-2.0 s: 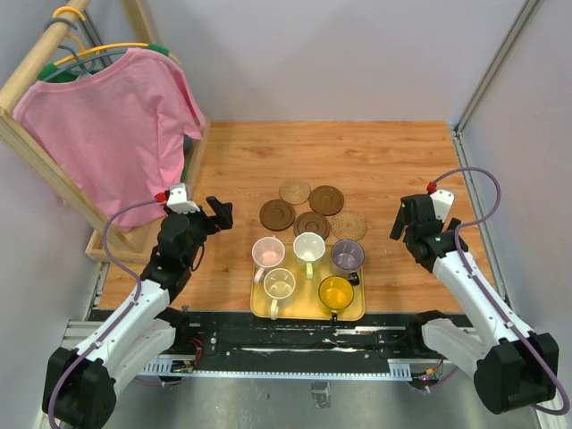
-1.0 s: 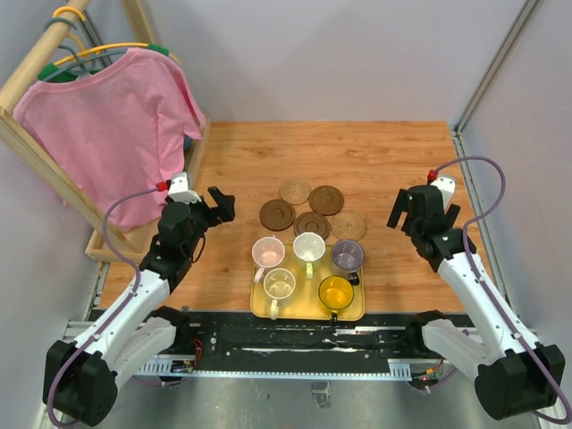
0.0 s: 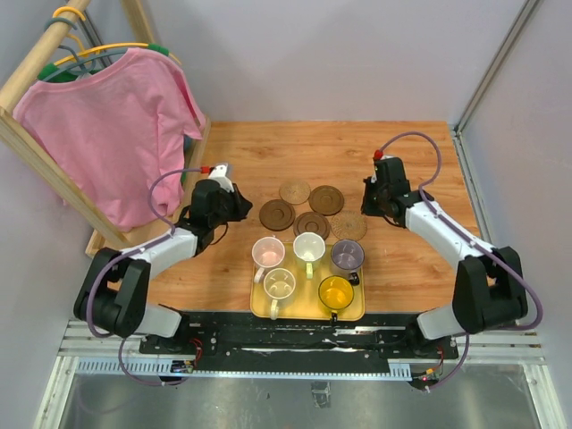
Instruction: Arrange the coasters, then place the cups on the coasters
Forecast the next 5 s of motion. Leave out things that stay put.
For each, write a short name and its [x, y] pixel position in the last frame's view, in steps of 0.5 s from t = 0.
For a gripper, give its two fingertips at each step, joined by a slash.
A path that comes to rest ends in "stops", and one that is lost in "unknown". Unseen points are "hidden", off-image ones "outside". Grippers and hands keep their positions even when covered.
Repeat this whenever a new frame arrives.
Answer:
dark brown wooden coaster: [277, 214] [277, 214] [278, 215] [275, 216] [270, 217] [265, 218] [260, 218] [260, 218] [260, 214] [256, 199] [251, 191]
light woven coaster: [295, 190] [295, 190] [295, 190] [295, 190] [295, 190] [295, 190] [295, 190] [295, 190] [291, 190] [286, 186] [284, 184]
dark brown wooden coaster: [326, 199] [326, 199] [326, 199] [327, 199] [328, 198] [328, 198] [328, 198] [328, 198] [324, 195] [318, 194] [315, 193]
dark brown wooden coaster: [312, 227] [312, 227] [312, 227] [329, 228] [356, 229] [359, 229] [361, 230] [360, 226] [356, 211] [351, 198] [349, 193]
light woven coaster: [349, 225] [349, 225] [349, 225] [364, 224] [390, 221] [392, 220] [394, 219] [394, 218] [392, 217] [392, 217] hidden
robot's left gripper: [251, 204]/[251, 204] [268, 214]/[268, 214] [275, 223]/[275, 223] [271, 221]/[271, 220] [250, 213]/[250, 213] [241, 197]/[241, 197] [246, 199]/[246, 199] [262, 218]/[262, 218] [263, 208]/[263, 208] [255, 189]/[255, 189] [241, 184]/[241, 184]
robot's right gripper: [361, 209]/[361, 209] [318, 218]/[319, 218] [315, 231]/[316, 231] [343, 226]/[343, 226] [377, 220]/[377, 220] [373, 197]/[374, 197] [374, 217]/[374, 217] [357, 224]/[358, 224] [353, 205]/[353, 205] [346, 194]/[347, 194] [344, 189]/[344, 189]

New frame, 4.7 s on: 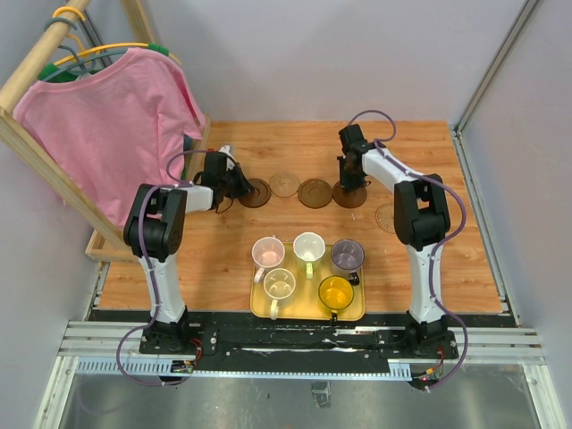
dark brown wooden coaster: [254, 193] [249, 190] [245, 187] [240, 184] stops
robot's left gripper: [252, 188]/[252, 188] [238, 180]/[238, 180] [243, 174]/[243, 174] [242, 186]/[242, 186] [239, 185]/[240, 185] [238, 182]/[239, 182] [238, 183]/[239, 183] [239, 183]/[239, 183] [241, 182]/[242, 182] [256, 190]/[257, 190] [260, 205]/[260, 205]
robot's right gripper: [345, 192]/[345, 192] [343, 187]/[344, 187] [338, 167]/[339, 167] [293, 169]/[294, 169] [286, 178]/[287, 178] [277, 187]/[278, 187] [271, 191]/[272, 190] [270, 191]/[271, 191] [272, 185]/[274, 185] [304, 186]/[305, 185] [320, 188]/[320, 188]

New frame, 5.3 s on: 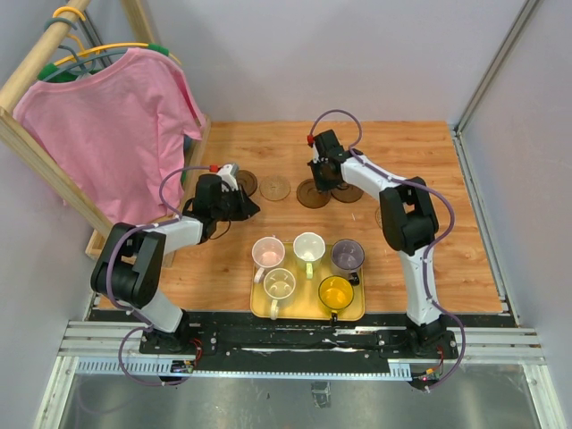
robot's right gripper: [318, 192]/[319, 192] [307, 192]/[308, 192] [306, 187]/[307, 187] [309, 186]/[309, 185] [326, 177]/[327, 177] [347, 179]/[348, 179] [344, 188]/[345, 188] [345, 192]/[345, 192] [345, 181]/[346, 181] [364, 183]/[370, 182] [386, 211]/[393, 211]

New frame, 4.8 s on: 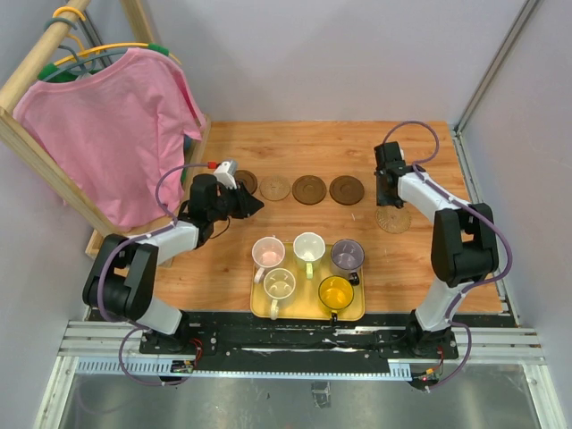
light woven coaster: [392, 217] [394, 218] [392, 213] [385, 200] [382, 192] [384, 190] stops
robot's left gripper: [260, 204]/[263, 204] [259, 205]/[264, 205] [258, 206]/[264, 207] [255, 206]/[265, 207] [255, 207]/[265, 207] [255, 207]/[265, 207] [255, 207]/[265, 207] [255, 206]/[265, 206] [250, 188]/[261, 188] [214, 147]/[231, 145] [204, 146]/[224, 145]
robot's right gripper: [384, 204]/[391, 204] [388, 217]/[396, 217] [388, 219]/[399, 220] [380, 202]/[390, 203] [378, 194]/[388, 195] [382, 194]/[391, 196] [384, 193]/[393, 196] [386, 196]/[396, 198] [388, 171]/[402, 174] [389, 145]/[410, 148] [383, 143]/[413, 147]

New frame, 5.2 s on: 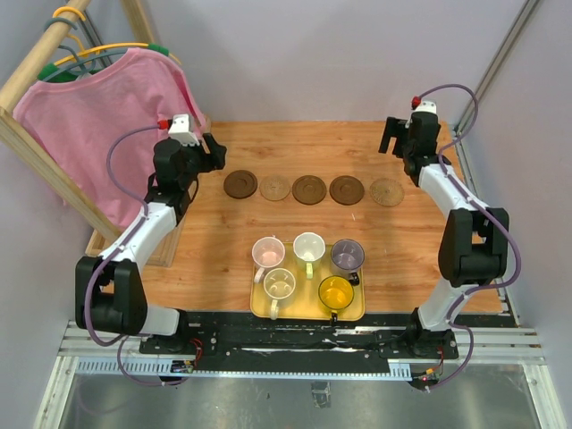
purple translucent cup: [347, 258] [347, 258] [347, 258] [347, 258] [347, 258] [347, 258] [346, 258] [347, 256] [350, 253] [351, 250] [354, 238]
robot's left gripper: [202, 148]/[224, 147] [207, 161]/[229, 160] [221, 190]/[242, 192] [225, 212]/[245, 214] [228, 220]/[248, 222] stops
robot's right gripper: [385, 141]/[415, 146] [406, 142]/[439, 149] [402, 181]/[435, 190] [367, 238]/[400, 238] [350, 266]/[379, 262] [349, 279]/[371, 275] [348, 281]/[367, 277] [349, 279]/[362, 277] [351, 277]/[356, 276] [353, 274]/[358, 273] [361, 248]/[365, 247]

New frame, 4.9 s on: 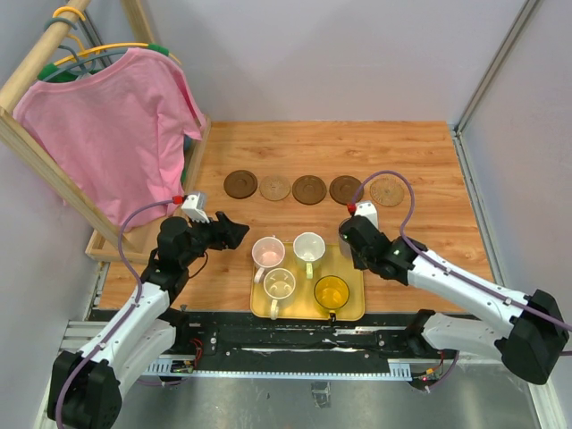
purple translucent cup: [354, 238] hidden [391, 185] stops
robot's right gripper: [358, 255]/[363, 254] [369, 229]/[374, 228] [386, 205]/[391, 205] [393, 194]/[397, 194] [389, 196]/[393, 197] [390, 199]/[394, 199] [389, 196]/[393, 197] [388, 195]/[393, 195] [382, 193]/[401, 195] [382, 186]/[413, 191] [345, 218]/[376, 215]

